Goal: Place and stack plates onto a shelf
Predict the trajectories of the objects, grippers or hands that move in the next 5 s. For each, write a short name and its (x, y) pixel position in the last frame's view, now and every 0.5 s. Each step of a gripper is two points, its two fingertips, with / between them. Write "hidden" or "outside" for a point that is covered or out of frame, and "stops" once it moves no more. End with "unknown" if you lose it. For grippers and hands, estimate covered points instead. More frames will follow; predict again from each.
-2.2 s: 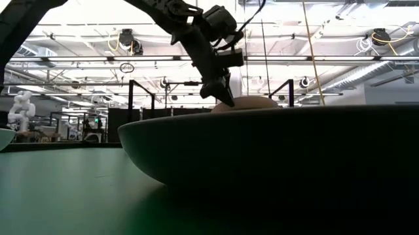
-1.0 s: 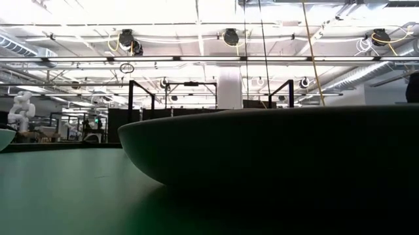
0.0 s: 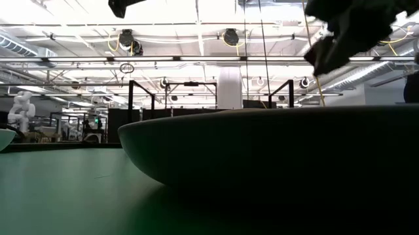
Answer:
dark green plate: hidden hidden hidden hidden (244, 95) (229, 117) hidden hidden hidden (214, 81) (192, 55)
robot's right gripper: (323, 63)/(312, 74) (369, 128)/(354, 132) (366, 145)/(355, 146) (360, 144)/(360, 144) (279, 59)/(279, 59) (239, 52)/(239, 52) (315, 135)/(299, 131) (291, 153)/(271, 139) (283, 152)/(282, 151) (259, 92)/(259, 92) (211, 62)/(211, 62)

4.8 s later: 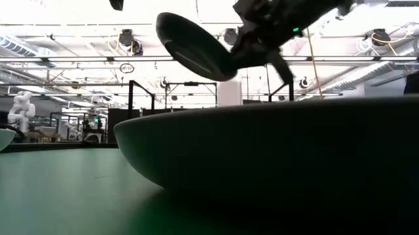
dark green plate: (196, 47) (186, 67) (176, 86) (173, 106) (173, 107) (173, 113) hidden hidden hidden hidden hidden
robot's left gripper: outside outside outside (117, 2)/(120, 1) (119, 1)/outside (119, 1)/outside (119, 1)/outside outside outside (143, 7)/(144, 3) (144, 39)/(142, 34)
robot's right gripper: (221, 68)/(221, 68) (201, 53)/(201, 53) (190, 95)/(190, 95) (189, 119)/(189, 119) (187, 116)/(187, 116) (189, 117)/(189, 117) (188, 118)/(187, 115) (187, 111)/(186, 108) (262, 62)/(259, 63) (401, 80)/(372, 89) (411, 79)/(376, 89)

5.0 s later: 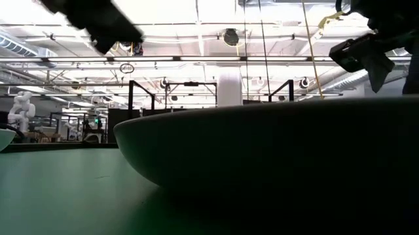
light green plate: (3, 140) (3, 140) (7, 141) (8, 142) (8, 142) (8, 142) (8, 142) (10, 138) (49, 89) (160, 71) (185, 81)
robot's left gripper: (144, 39)/(142, 34) (24, 118)/(16, 114) outside (34, 97)/(24, 93) (54, 105)/(44, 102) (49, 132)/(16, 123) (39, 153)/(8, 144) (8, 165)/outside (83, 103)/(83, 103) (159, 57)/(159, 57) (158, 79)/(160, 78)
robot's right gripper: (411, 79)/(376, 89) (390, 71)/(359, 79) (386, 66)/(355, 75) (367, 64)/(340, 71) (366, 62)/(339, 69) (366, 62)/(339, 69) (366, 62)/(339, 69) (366, 62)/(339, 69) (362, 63)/(336, 68) (356, 61)/(331, 67) (351, 58)/(327, 63)

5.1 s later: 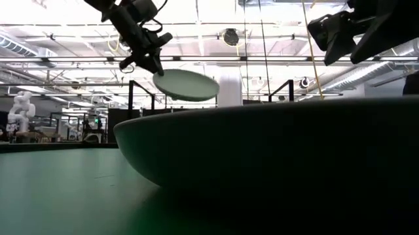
light green plate: (186, 85) (175, 108) (174, 111) hidden hidden hidden hidden hidden hidden hidden hidden
pink plate: hidden hidden hidden hidden hidden hidden hidden hidden (268, 18) (239, 30) (191, 50)
robot's left gripper: (161, 78)/(163, 76) (157, 97)/(159, 96) (154, 99)/(160, 97) (152, 92)/(160, 90) (154, 40)/(160, 34) outside outside outside outside outside outside
robot's right gripper: (350, 55)/(325, 60) (347, 51)/(323, 56) (347, 51)/(323, 56) (348, 51)/(323, 56) (410, 57)/(373, 71) outside outside outside (307, 67)/(307, 67) (219, 25)/(219, 25) (201, 51)/(201, 51)

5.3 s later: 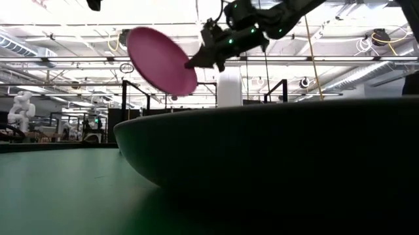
pink plate: (162, 61) (171, 91) (170, 115) (170, 117) (170, 117) (170, 117) hidden hidden hidden (170, 117) (170, 117)
dark gray plate: (280, 148) (280, 148) (280, 148) (280, 148) (280, 148) (280, 148) (282, 151) (283, 154) (280, 143) (232, 76) (190, 61)
robot's left gripper: outside outside outside outside (160, 21)/(161, 10) (169, 80)/(171, 62) (171, 133)/(178, 110) (177, 149)/(186, 131) (178, 167)/(187, 151) (192, 114)/(192, 113) (164, 65)/(164, 65)
robot's right gripper: (187, 62)/(187, 62) (198, 87)/(198, 87) (199, 90)/(201, 92) (196, 76)/(198, 79) (211, 16)/(210, 19) outside outside outside outside outside outside

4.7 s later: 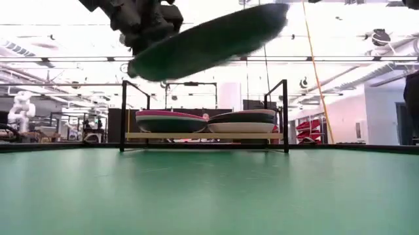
dark gray plate: (209, 44) (178, 72) (174, 108) (175, 115) stops
robot's left gripper: (181, 78)/(181, 77) (154, 75)/(155, 75) (151, 91)/(154, 90) (155, 72)/(158, 71) (142, 5)/(143, 0) (119, 8)/(118, 2) (120, 27)/(119, 24) (115, 33)/(115, 33) (111, 37)/(111, 37) (111, 33)/(110, 33) (111, 33)/(110, 33)
robot's right gripper: outside outside outside outside outside outside outside (345, 27)/(345, 27) (348, 16)/(348, 16) (347, 22)/(347, 22) (347, 22)/(347, 22)

